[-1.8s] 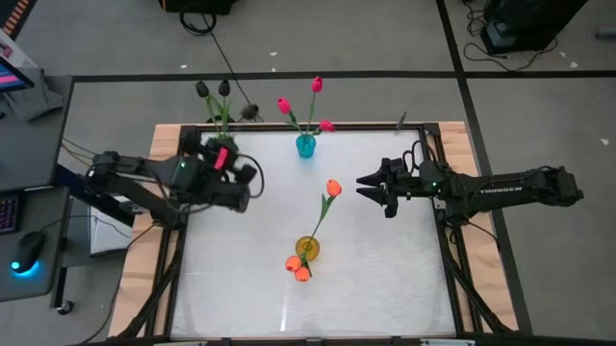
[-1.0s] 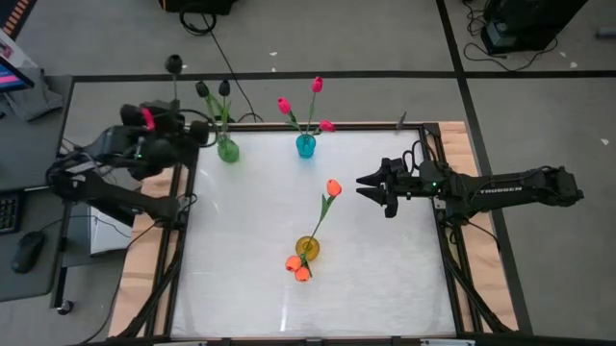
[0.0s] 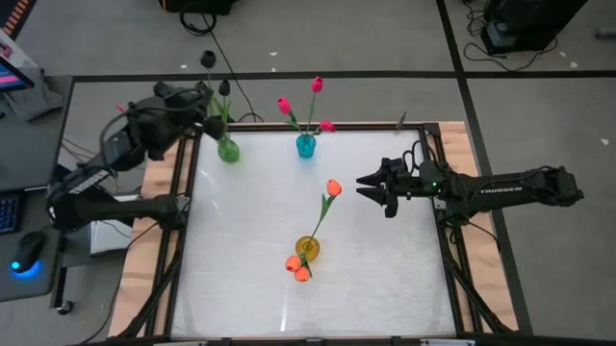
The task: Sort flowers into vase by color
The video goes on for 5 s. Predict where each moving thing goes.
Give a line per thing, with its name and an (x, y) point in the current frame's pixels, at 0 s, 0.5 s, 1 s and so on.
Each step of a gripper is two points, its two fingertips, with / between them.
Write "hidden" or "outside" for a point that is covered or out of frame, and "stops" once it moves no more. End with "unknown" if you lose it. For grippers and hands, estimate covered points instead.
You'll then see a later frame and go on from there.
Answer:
black tulip: (210, 91) (210, 96) (211, 100) (211, 103) (212, 107) (213, 110) (213, 111) (215, 117) stops
robot's left gripper: (213, 91)/(213, 91) (217, 99)/(217, 99) (214, 101)/(214, 101) (212, 104)/(212, 104) (213, 106)/(213, 106) (214, 112)/(214, 112) (214, 116)/(214, 116) (213, 117)/(217, 118) (211, 118)/(219, 119) (205, 120)/(219, 123) (218, 140)/(231, 145)

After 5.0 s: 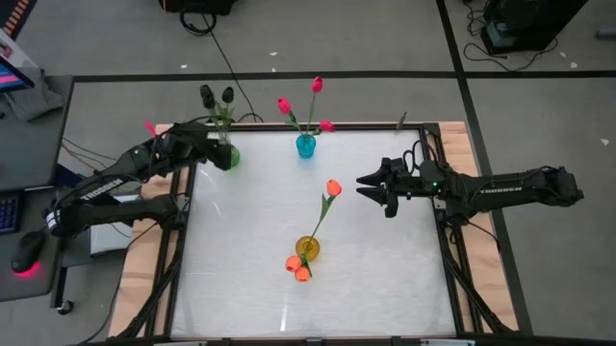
robot's left gripper: (218, 140)/(231, 145) (234, 158)/(244, 168) (256, 171)/(262, 185) (266, 187)/(269, 202) (258, 191)/(260, 206) (256, 192)/(257, 207) (253, 190)/(255, 207) (246, 184)/(248, 202) (240, 184)/(241, 201) (241, 193)/(241, 210) (244, 196)/(243, 212)

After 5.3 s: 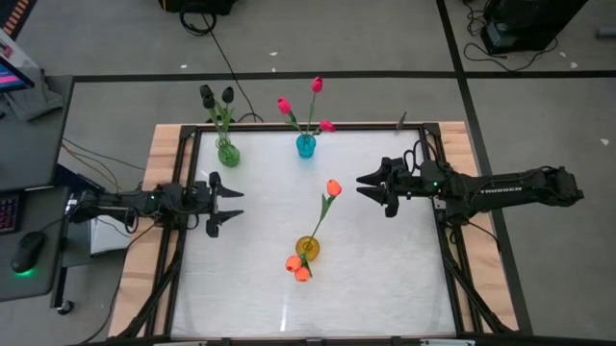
robot's right gripper: (356, 188)/(356, 180) (356, 188)/(356, 180) (357, 188)/(356, 179) (372, 192)/(371, 179) (386, 202)/(384, 189) (389, 204)/(388, 191) (386, 211)/(384, 198) stops

